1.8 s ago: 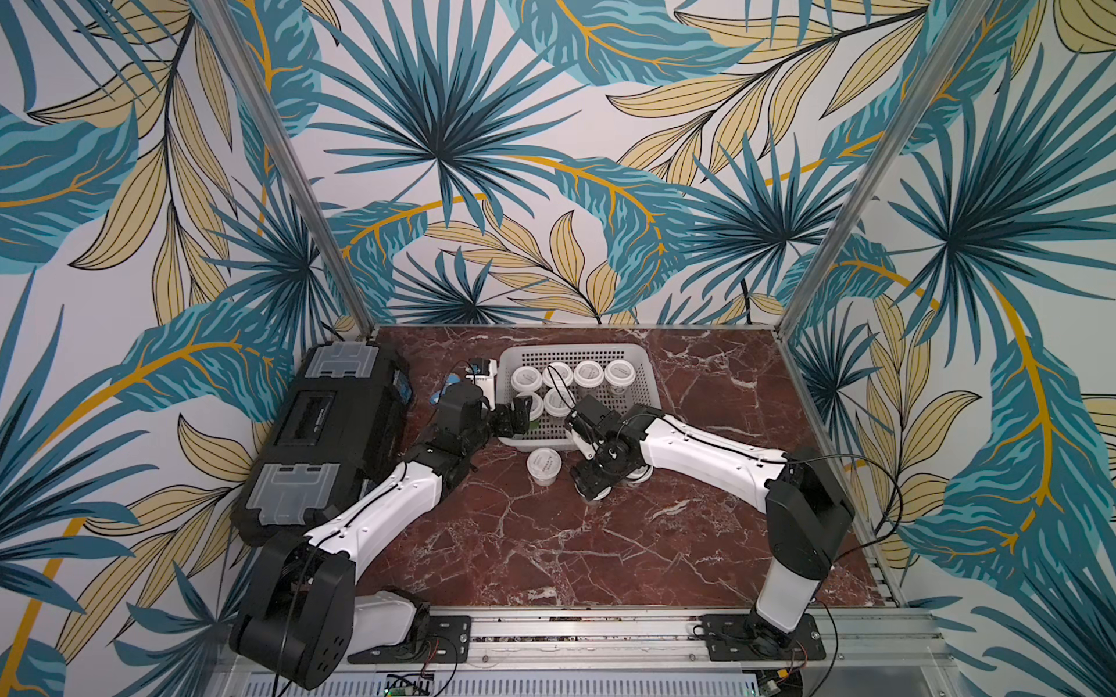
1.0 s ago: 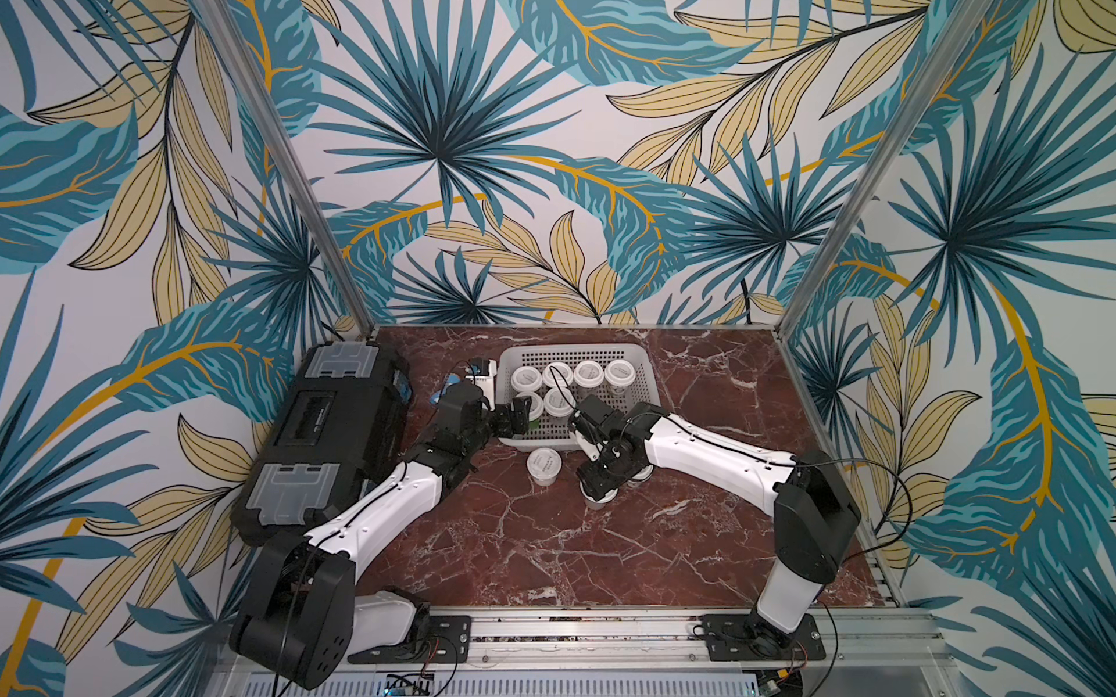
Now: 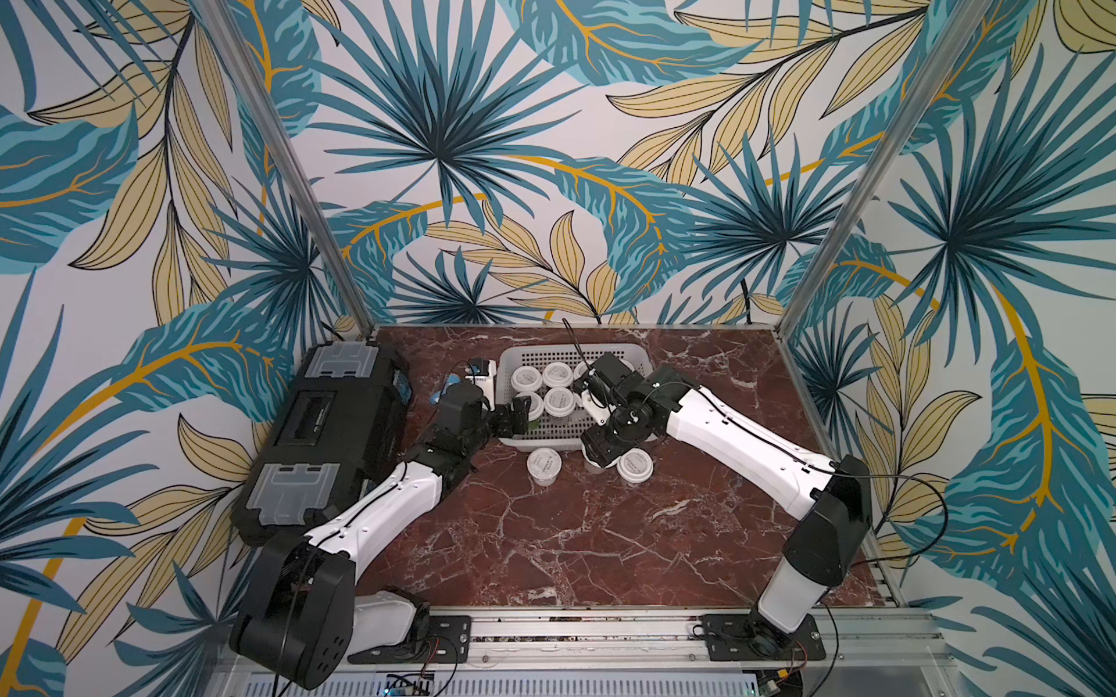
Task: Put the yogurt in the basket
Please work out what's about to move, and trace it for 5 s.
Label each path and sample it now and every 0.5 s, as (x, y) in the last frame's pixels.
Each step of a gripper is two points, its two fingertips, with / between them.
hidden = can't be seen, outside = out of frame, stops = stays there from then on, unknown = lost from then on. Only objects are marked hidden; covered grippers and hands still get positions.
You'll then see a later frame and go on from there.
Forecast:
white yogurt cup: (600, 455) (602, 423) (600, 409) (598, 405) (596, 401) (595, 397) (595, 397) (595, 401) stops
robot's right gripper: (591, 458)/(615, 442) (590, 431)/(613, 416) (588, 414)/(611, 400) (590, 396)/(613, 384) (583, 398)/(606, 387) (584, 399)/(606, 388) (584, 399)/(607, 388) (585, 403)/(607, 392) (583, 406)/(607, 395) (580, 408)/(609, 394) (592, 408)/(622, 393)

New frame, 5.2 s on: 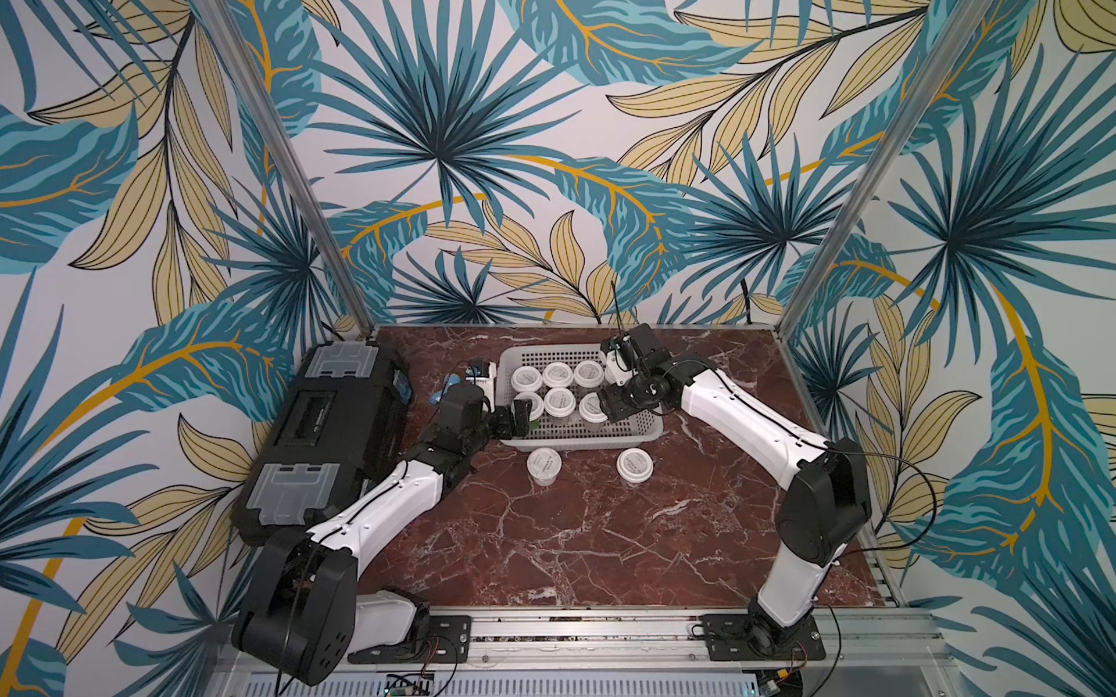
robot's right gripper: (601, 409)/(628, 396) (601, 416)/(621, 407) (599, 418)/(619, 410) (596, 414)/(616, 406) (593, 414)/(612, 406) (589, 410)/(608, 402) (589, 411)/(609, 403) (601, 401)/(634, 389) (639, 452)/(678, 439) (640, 480)/(682, 467) (629, 477)/(667, 465)

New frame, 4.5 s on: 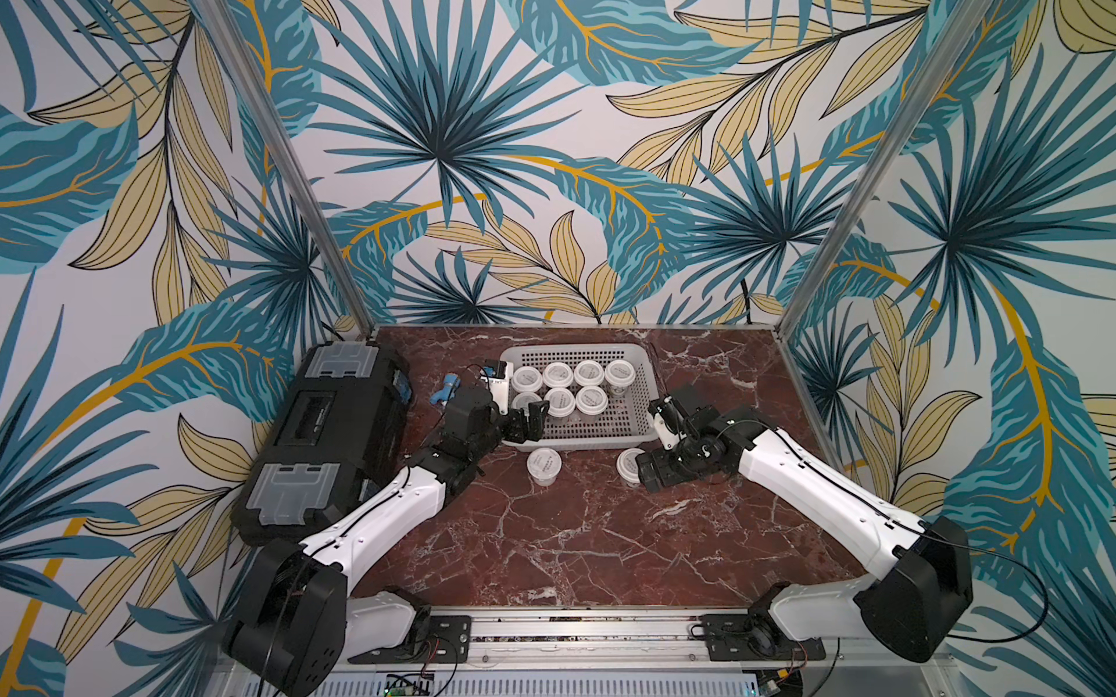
white yogurt cup: (635, 465) (635, 465) (635, 465) (635, 465) (635, 465) (635, 465) (635, 466) (635, 468) (635, 453) (629, 430) (627, 409)
robot's right gripper: (640, 480)/(682, 467) (629, 477)/(667, 465) (622, 475)/(658, 462) (618, 471)/(654, 459) (616, 470)/(649, 458) (615, 469)/(647, 458) (617, 469)/(646, 459) (621, 468)/(649, 458) (622, 455)/(651, 445) (614, 428)/(644, 418) (611, 410)/(640, 401)

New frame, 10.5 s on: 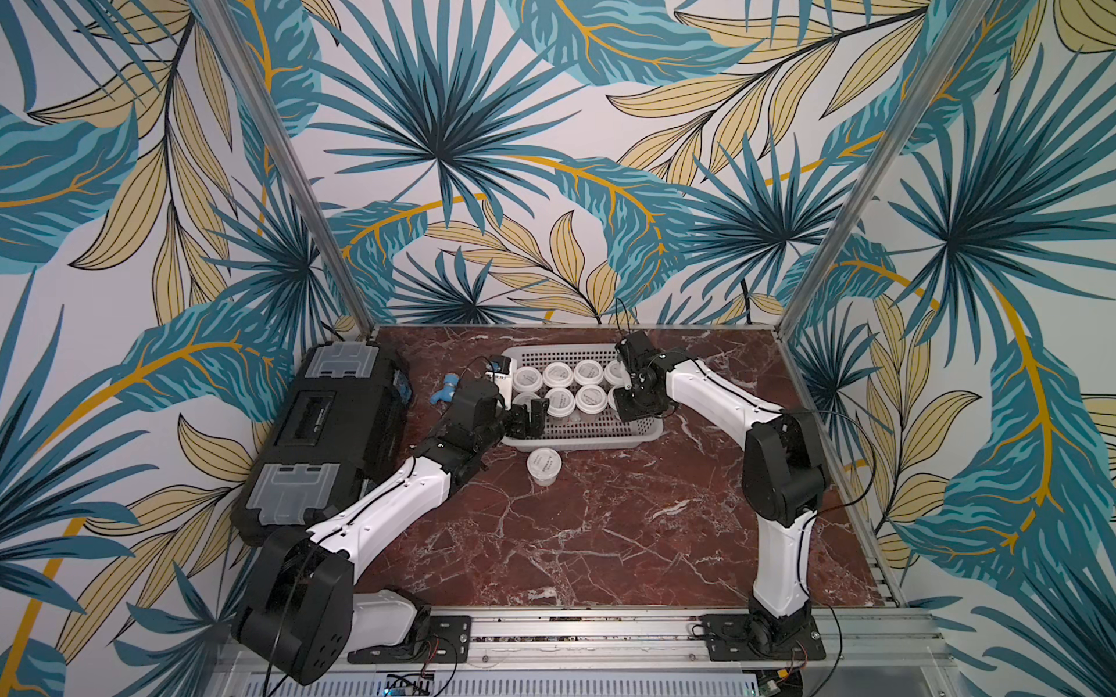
robot's left gripper: (507, 395)/(548, 403) (508, 398)/(550, 405) (481, 424)/(527, 433) (480, 465)/(527, 473) (509, 473)/(551, 482) (521, 466)/(559, 474) (526, 460)/(562, 468) (529, 461)/(562, 470) (533, 460)/(562, 468) (537, 463)/(565, 471) (542, 466)/(571, 476)
robot's right gripper: (621, 413)/(638, 410) (612, 386)/(647, 385) (628, 389)/(669, 386) (652, 389)/(696, 388) (679, 389)/(721, 392) (677, 389)/(716, 393) stops

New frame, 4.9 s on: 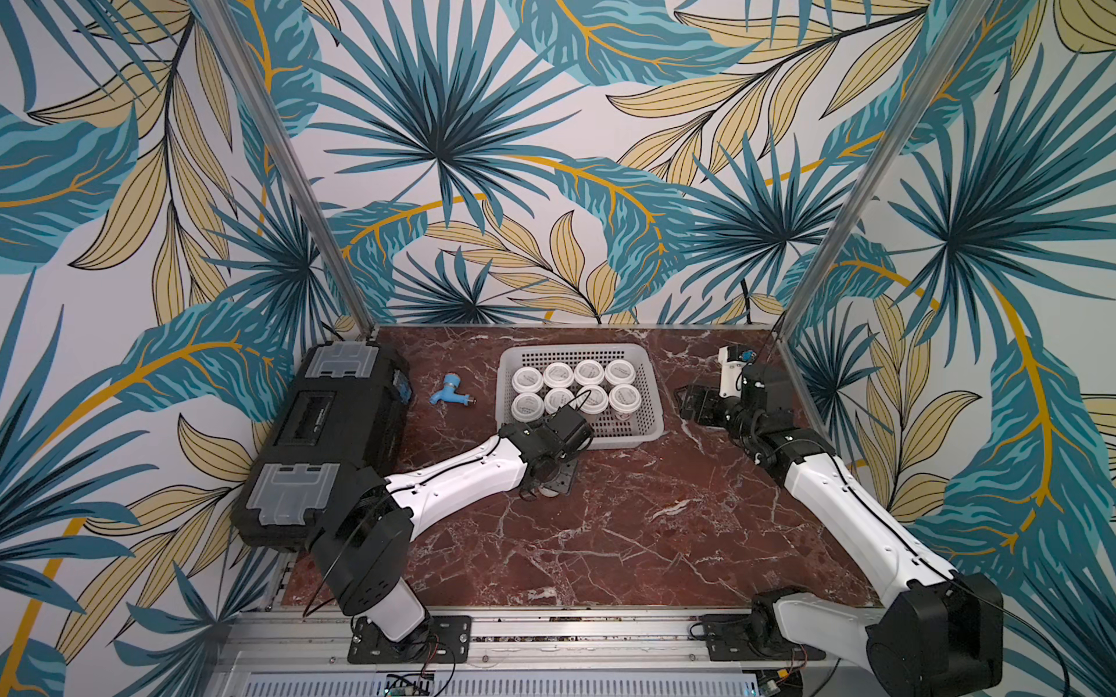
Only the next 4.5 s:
robot's left gripper: (538, 468)/(566, 478) (559, 450)/(589, 461) (575, 412)/(606, 425) (576, 397)/(605, 409) (577, 396)/(605, 408) (576, 403)/(603, 415) (572, 416)/(598, 428) stops

